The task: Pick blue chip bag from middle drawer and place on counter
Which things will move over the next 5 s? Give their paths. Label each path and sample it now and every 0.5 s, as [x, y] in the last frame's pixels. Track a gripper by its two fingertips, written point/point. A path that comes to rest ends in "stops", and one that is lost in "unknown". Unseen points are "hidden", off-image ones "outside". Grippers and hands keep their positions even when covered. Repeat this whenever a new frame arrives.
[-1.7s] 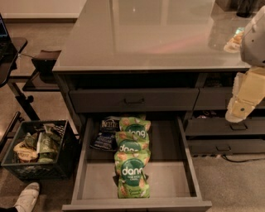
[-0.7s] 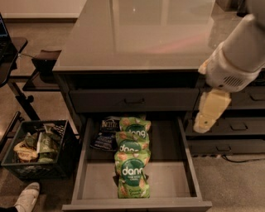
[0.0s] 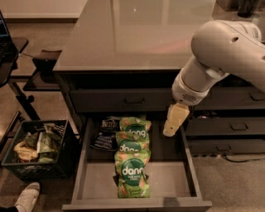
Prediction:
robot gripper: [168, 134]/[176, 87] [161, 135]/[170, 91] [148, 136]/[158, 97] [135, 135]/[146, 100] [133, 134]/[143, 99] [128, 143]/[138, 106] [120, 146]/[129, 107] [115, 147]/[122, 106] [112, 147]/[120, 106] [111, 147]/[120, 110] [109, 148]/[119, 113]

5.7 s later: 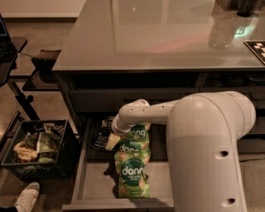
robot gripper: [108, 149]/[117, 116] [102, 150]/[108, 120] [99, 151]/[104, 122] [98, 152]/[105, 123] [100, 151]/[106, 123] [101, 151]/[107, 124] [102, 150]/[107, 124] [102, 148]/[107, 125] [103, 145]/[106, 125] [104, 142]/[106, 126] [105, 141]/[107, 125]

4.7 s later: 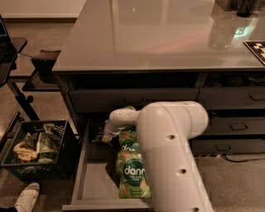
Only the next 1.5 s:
blue chip bag: [106, 132] [108, 131] [111, 130] [113, 129]
robot gripper: [104, 141]/[106, 126] [105, 140]/[108, 124] [108, 141]/[110, 123] [110, 141]/[113, 122]

